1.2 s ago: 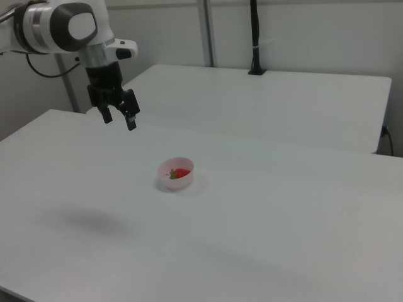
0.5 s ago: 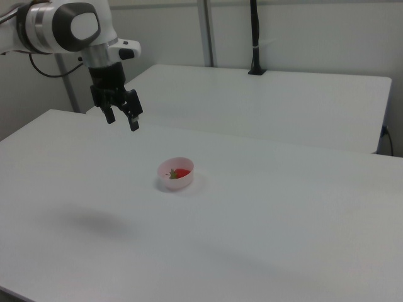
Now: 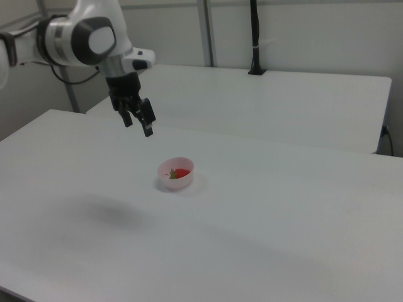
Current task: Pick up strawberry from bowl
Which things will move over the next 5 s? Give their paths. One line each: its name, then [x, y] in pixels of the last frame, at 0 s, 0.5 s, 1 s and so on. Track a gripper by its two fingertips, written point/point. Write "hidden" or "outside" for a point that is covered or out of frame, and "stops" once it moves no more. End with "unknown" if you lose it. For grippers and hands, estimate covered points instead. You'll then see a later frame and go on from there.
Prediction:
red strawberry: [179, 174] [179, 174] [179, 174] [179, 174] [179, 174] [179, 171] [180, 162] [209, 178] [228, 191] [231, 198] [234, 203]
gripper: [149, 135]/[131, 126] [165, 153]/[154, 142] [178, 170]/[173, 158] [182, 174]/[178, 164] [182, 181]/[177, 170] [183, 179]/[179, 172] [179, 162]/[173, 156] [222, 179]/[212, 175] [235, 195]/[223, 192] [233, 173]/[210, 168] [155, 129]/[133, 126]

